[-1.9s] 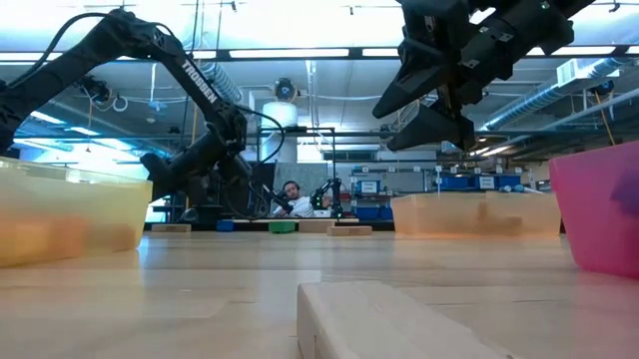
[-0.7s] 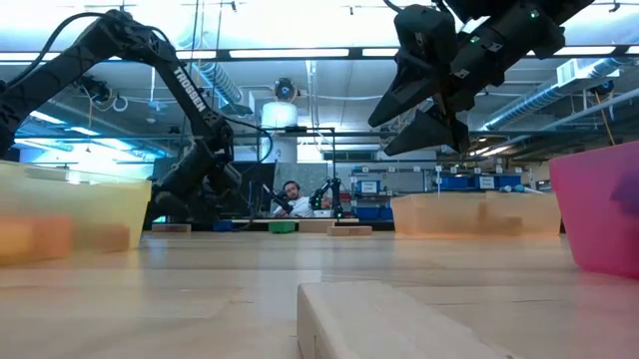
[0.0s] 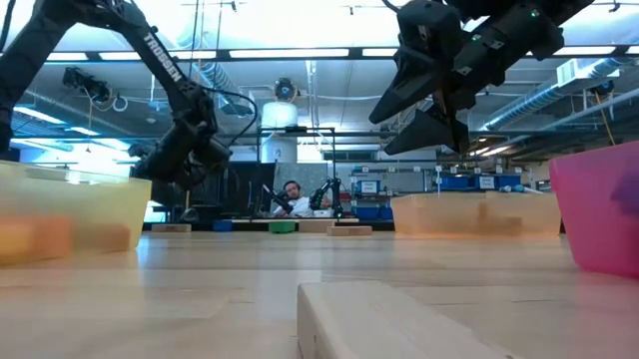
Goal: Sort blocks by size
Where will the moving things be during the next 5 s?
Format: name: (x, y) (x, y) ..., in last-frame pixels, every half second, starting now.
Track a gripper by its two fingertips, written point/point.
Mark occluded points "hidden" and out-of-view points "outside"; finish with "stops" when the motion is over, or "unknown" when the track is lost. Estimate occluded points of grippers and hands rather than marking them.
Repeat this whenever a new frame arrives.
plain wooden block: hidden hidden hidden hidden hidden hidden hidden hidden (172, 158) (218, 128) (295, 80)
robot's left gripper: (126, 204)/(126, 204) (122, 216)/(122, 216) (109, 227)/(109, 227) (165, 220)/(165, 220) (156, 181)/(157, 181) (139, 186)/(152, 192) (117, 230)/(137, 232) (118, 237)/(129, 238) (131, 195)/(141, 195) (224, 117)/(230, 108) (291, 88)/(296, 83)
robot's right gripper: (370, 121)/(385, 152) (370, 121)/(384, 151) (371, 119)/(384, 150) (369, 112)/(381, 144) (367, 108)/(379, 141) (362, 96)/(373, 132) (364, 96)/(373, 131) (363, 97)/(373, 131) (394, 74)/(405, 106) (412, 42)/(426, 69) (382, 29)/(397, 54)

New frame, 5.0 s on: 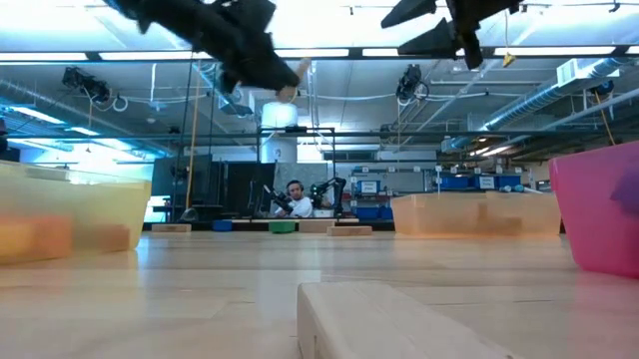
plain wooden block: (295, 80) (348, 71) (375, 67) (396, 81) (416, 98) (485, 165) (505, 194) (519, 228) stops
robot's left gripper: (291, 88)/(296, 83) (345, 78)/(351, 77) (373, 72)/(380, 72) (372, 70)/(382, 70) (332, 81)/(345, 83) (285, 89)/(296, 90) (244, 113)/(254, 115) (232, 115)/(241, 122) (211, 135)/(216, 140) (168, 157)/(167, 164) (192, 121)/(201, 120)
robot's right gripper: (382, 29)/(397, 54) (374, 39)/(394, 61) (373, 54)/(391, 74) (376, 62)/(380, 66) (407, 84)/(412, 87) (470, 154)/(476, 155) (489, 189)/(503, 188) (475, 169)/(505, 171) (420, 122)/(441, 135) (327, 101)/(340, 124) (315, 130)/(322, 140)

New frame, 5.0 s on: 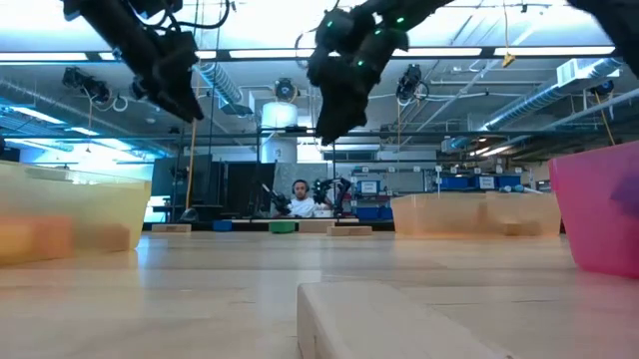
plain wooden block: (349, 230) (349, 230) (349, 230) (350, 229) (350, 230) (350, 230) (353, 231) (361, 231) (371, 232) (386, 233) (392, 233)
robot's left gripper: (192, 121)/(201, 120) (200, 116)/(209, 107) (200, 115)/(210, 104) (205, 111)/(216, 98) (214, 102)/(224, 88) stops
robot's right gripper: (315, 130)/(322, 140) (330, 193)/(330, 194) (347, 221)/(344, 221) (346, 224)/(343, 223) (343, 224)/(336, 223) (359, 221)/(353, 224) (350, 208)/(350, 209) (345, 229)/(345, 229) (368, 228)/(368, 228) (363, 198)/(365, 199) (368, 199)/(367, 202)

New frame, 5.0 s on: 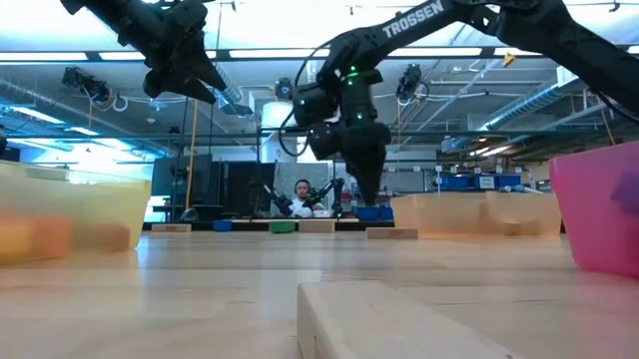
plain wooden block: (392, 233) (392, 233) (382, 233) (355, 124) (417, 164) (440, 216) (441, 225) stops
robot's left gripper: (215, 101)/(224, 89) (215, 101)/(224, 89) (215, 101)/(224, 89) (218, 98)/(227, 85) (225, 90)/(234, 76) (226, 89)/(235, 75) (232, 79)/(241, 64) (242, 62)/(250, 45) (243, 59)/(251, 41) (231, 81)/(237, 71) (227, 84)/(232, 76)
robot's right gripper: (368, 199)/(367, 202) (397, 239)/(389, 237) (391, 237)/(387, 236) (330, 111)/(332, 117) (404, 155)/(411, 159) (425, 186)/(443, 190) (418, 151)/(437, 159) (420, 122)/(437, 133) (385, 85)/(404, 105) (351, 64)/(396, 82) (437, 62)/outside

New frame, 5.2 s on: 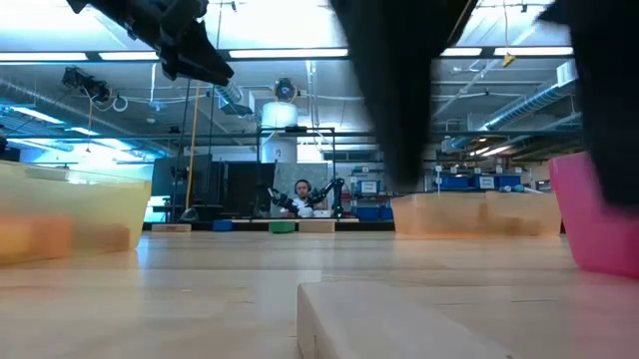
plain wooden block: (389, 331) (421, 313) (424, 302) (353, 216) (335, 160) (374, 161) (407, 172) (431, 197) (454, 221) stops
robot's left gripper: (228, 84)/(232, 76) (228, 83)/(233, 75) (228, 84)/(233, 74) (229, 82)/(235, 73) (228, 84)/(232, 77) (227, 80)/(234, 76) (235, 63)/(244, 56) (237, 59)/(246, 52) (244, 80)/(256, 68) (253, 113)/(274, 96) (265, 146)/(289, 139)
robot's right gripper: (413, 142)/(629, 163) (288, 334)/(498, 357) outside (288, 189)/(308, 192) (303, 154)/(311, 153) (326, 163)/(331, 163) (419, 174)/(425, 175) (432, 180)/(443, 181) (429, 153)/(444, 157) (431, 127)/(445, 133) (429, 128)/(443, 134)

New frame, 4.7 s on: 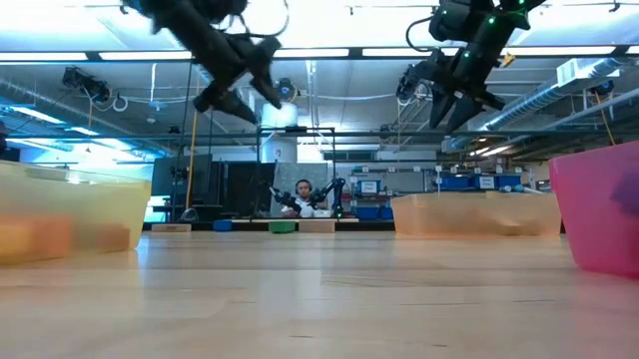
green block: (282, 227) (282, 227) (282, 227) (280, 226) (273, 173) (215, 111) (140, 91) hidden hidden hidden hidden
robot's left gripper: (256, 122)/(279, 108) (270, 170)/(295, 166) (269, 222)/(295, 219) (269, 233)/(288, 232) (271, 188)/(281, 189) (207, 119)/(218, 115) (115, 109)/(129, 99) (31, 131)/(54, 121) (11, 140)/(44, 121) (39, 133)/(76, 102) (129, 139)/(181, 111)
robot's right gripper: (431, 129)/(445, 134) (426, 127)/(440, 133) (423, 124)/(436, 130) (423, 124)/(436, 130) (424, 124)/(436, 130) (454, 124)/(468, 127) (466, 90)/(482, 97) (463, 94)/(478, 101) (465, 91)/(479, 98) (459, 78)/(464, 94) (501, 102)/(492, 113)

